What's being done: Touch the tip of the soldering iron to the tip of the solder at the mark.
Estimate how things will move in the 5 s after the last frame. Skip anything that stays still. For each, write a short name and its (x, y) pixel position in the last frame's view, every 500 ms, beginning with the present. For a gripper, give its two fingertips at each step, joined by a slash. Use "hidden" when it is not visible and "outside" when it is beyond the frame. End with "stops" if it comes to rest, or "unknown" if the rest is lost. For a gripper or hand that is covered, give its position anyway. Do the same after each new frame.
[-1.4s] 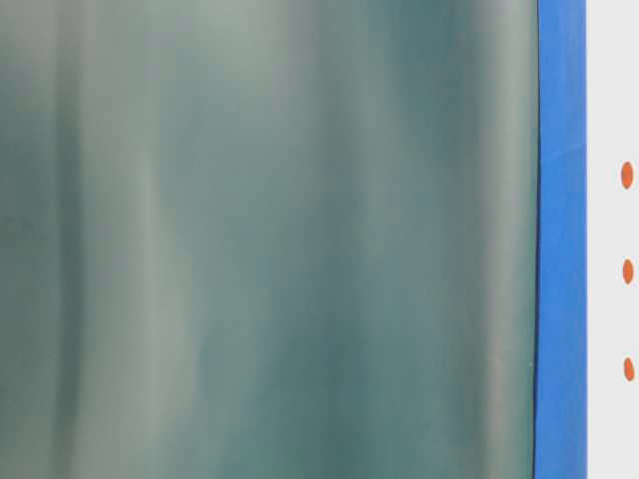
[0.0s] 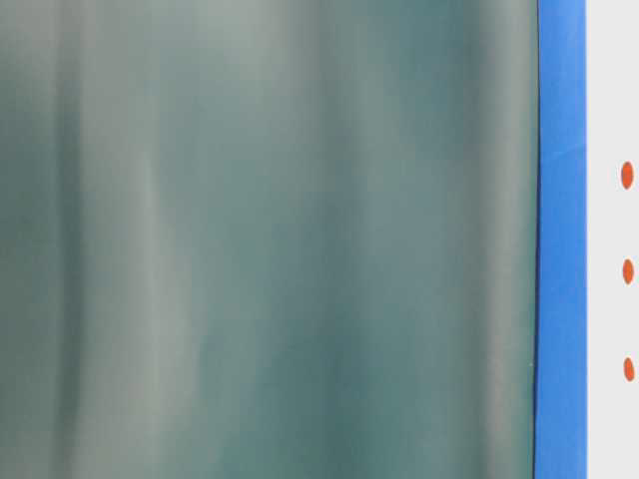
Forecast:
yellow solder wire: hidden hidden hidden hidden hidden hidden hidden (539, 415) (557, 418) (580, 421) (602, 424)

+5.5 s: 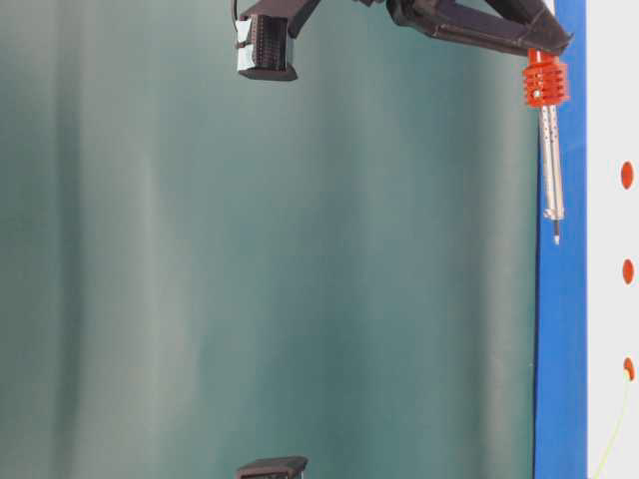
red-handled soldering iron: (545, 76) (554, 115) (563, 155) (572, 194) (581, 195) (585, 195) (586, 195) (586, 195) (585, 194) stops
yellow solder wire: (618, 428) (619, 428) (619, 428) (620, 428) (620, 428) (620, 428) (620, 428) (620, 428) (608, 433) (592, 439) (576, 445)
right gripper: (571, 39)/(561, 52) (579, 81)/(570, 95) (588, 124)/(579, 139) (596, 166)/(588, 182) (606, 167)/(598, 183) (610, 167)/(602, 183) (611, 167)/(603, 183) (611, 167)/(603, 183) (609, 166)/(601, 182) stops

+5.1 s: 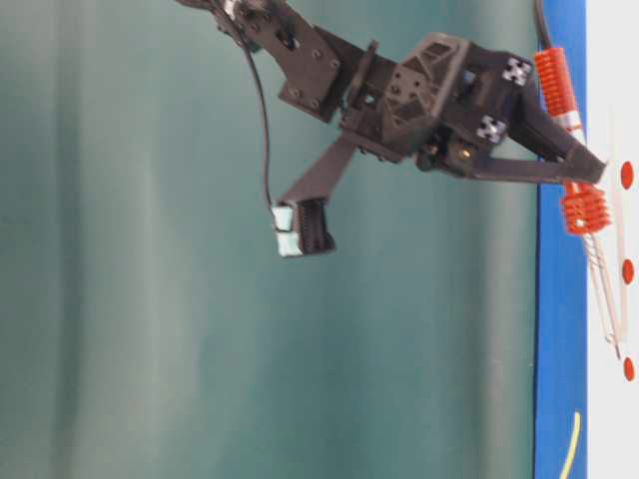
red-handled soldering iron: (581, 192) (560, 136) (540, 80) (546, 72) (559, 78) (572, 84) (580, 90) (586, 96) (590, 99) stops
yellow solder wire: (573, 446) (573, 438) (573, 429) (581, 413) (592, 394) (603, 376) (605, 372) stops
right gripper: (605, 165)/(597, 181) (583, 103)/(575, 119) (562, 41)/(554, 56) (568, 33)/(560, 49) (582, 40)/(573, 56) (596, 47)/(587, 63) (605, 54)/(596, 71) (612, 61)/(603, 78) (616, 65)/(608, 82) stops

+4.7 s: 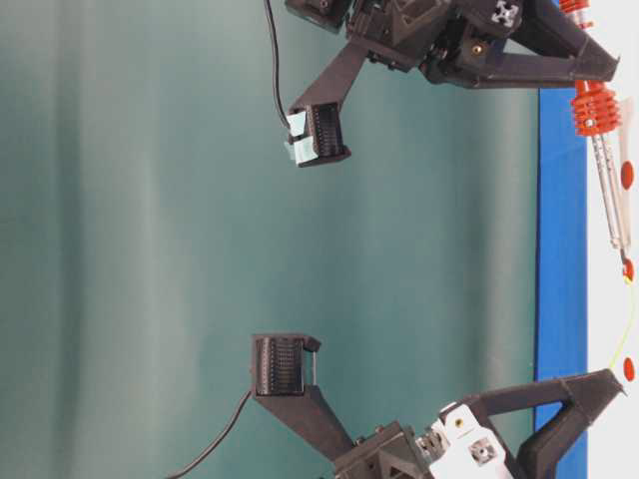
red-handled soldering iron: (592, 97) (592, 97) (592, 97) (592, 97) (592, 97) (567, 60) (537, 15) (540, 10) (543, 6) (557, 3) (581, 8)
yellow solder wire: (608, 372) (608, 372) (608, 372) (593, 376) (557, 385) (551, 388) (552, 389) (550, 362) (548, 335) (563, 317) (568, 315)
left gripper: (623, 388)/(613, 374) (623, 388)/(613, 374) (623, 388)/(613, 374) (603, 403)/(594, 390) (555, 441)/(546, 429) (546, 453)/(537, 441) (546, 459)/(537, 445) (570, 377)/(560, 363) (593, 294)/(583, 281) (614, 277)/(604, 263) (620, 277)/(610, 264)

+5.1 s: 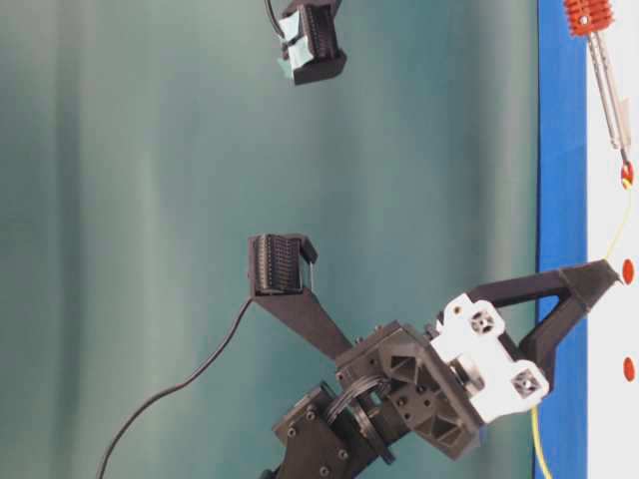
red-handled soldering iron: (587, 10) (588, 12) (589, 14) (589, 14) (589, 14) (589, 14) (589, 14) (589, 14) (518, 9) (506, 9) (510, 10)
yellow solder wire: (568, 315) (569, 316) (569, 316) (569, 316) (569, 316) (569, 316) (555, 343) (535, 365) (520, 383) hidden hidden
left gripper: (620, 277)/(610, 264) (621, 278)/(611, 265) (622, 278)/(612, 265) (623, 278)/(613, 265) (623, 278)/(613, 265) (623, 278)/(613, 265) (596, 314)/(587, 302) (545, 405)/(534, 391) (519, 456)/(507, 443) outside outside

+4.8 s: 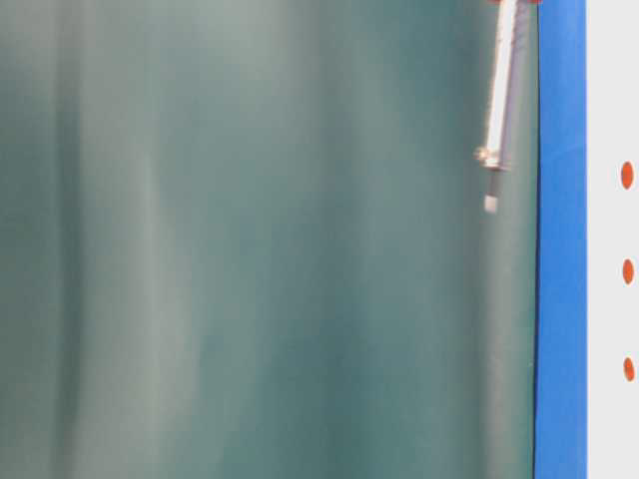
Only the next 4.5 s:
right gripper: outside outside outside outside (477, 12)/(462, 23) (323, 11)/(312, 18) outside outside outside outside

